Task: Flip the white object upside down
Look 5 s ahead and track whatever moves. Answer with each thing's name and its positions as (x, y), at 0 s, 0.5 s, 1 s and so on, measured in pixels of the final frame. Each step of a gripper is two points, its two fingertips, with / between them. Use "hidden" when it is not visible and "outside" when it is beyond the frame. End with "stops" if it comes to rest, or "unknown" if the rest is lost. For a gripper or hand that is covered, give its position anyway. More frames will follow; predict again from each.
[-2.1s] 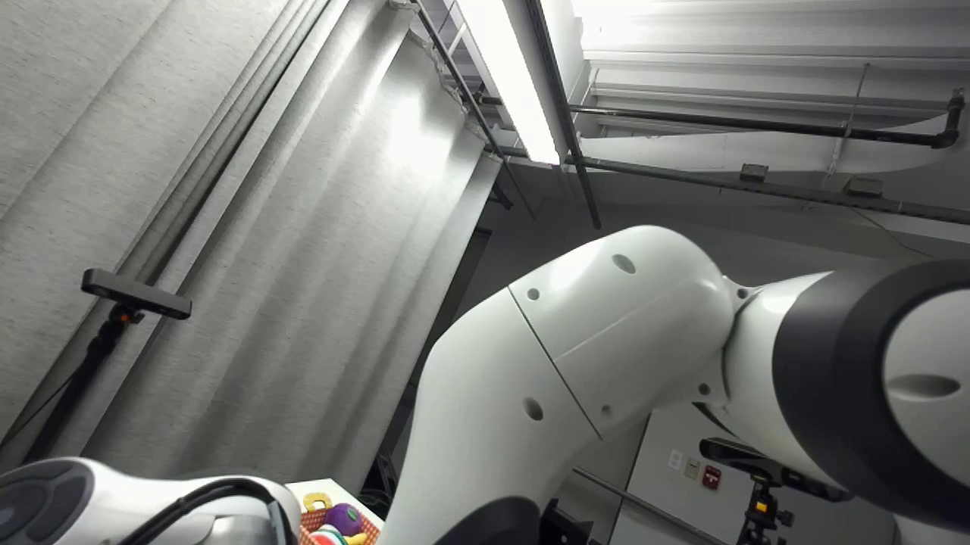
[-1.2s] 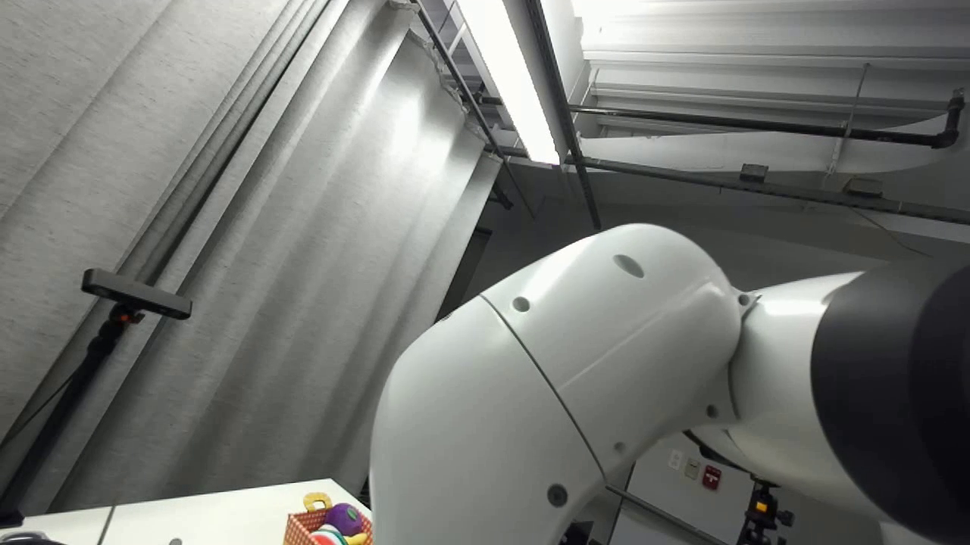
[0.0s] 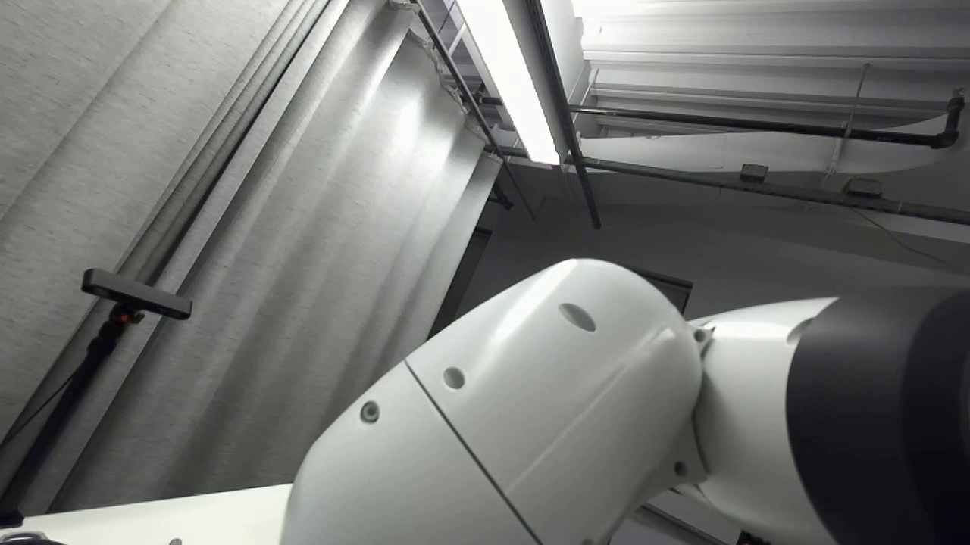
white cup with yellow interior: hidden hidden hidden hidden hidden hidden hidden hidden hidden (198, 528) (254, 497)
gripper: outside outside outside outside outside outside outside outside (164, 524)/outside (295, 449)/(243, 490) (321, 436)/(268, 476)

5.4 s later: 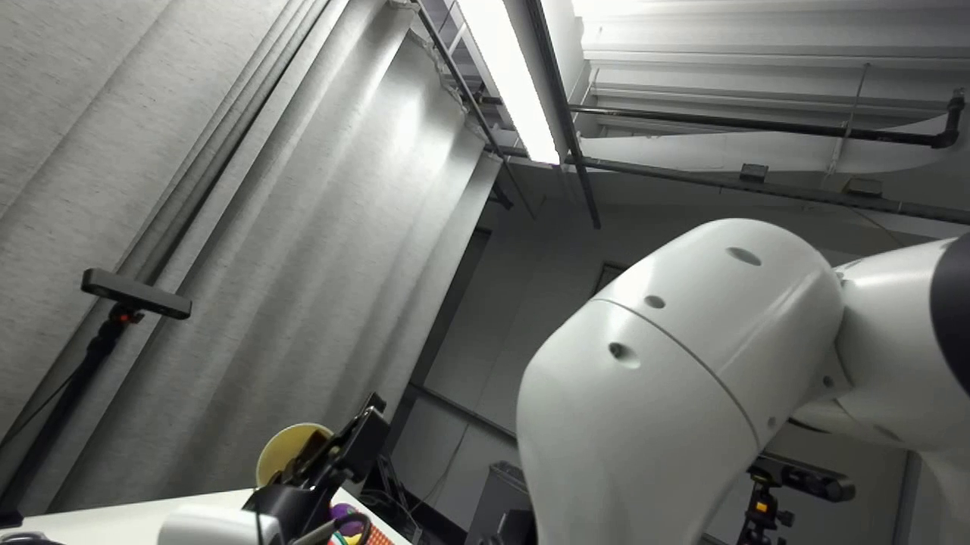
white cup with yellow interior: (297, 463) (347, 449) hidden hidden hidden hidden hidden hidden hidden hidden hidden
gripper: (372, 400)/(319, 434) (422, 374)/(369, 406) (407, 424)/(348, 468) (377, 474)/(306, 530) (351, 543)/outside outside outside outside outside outside outside

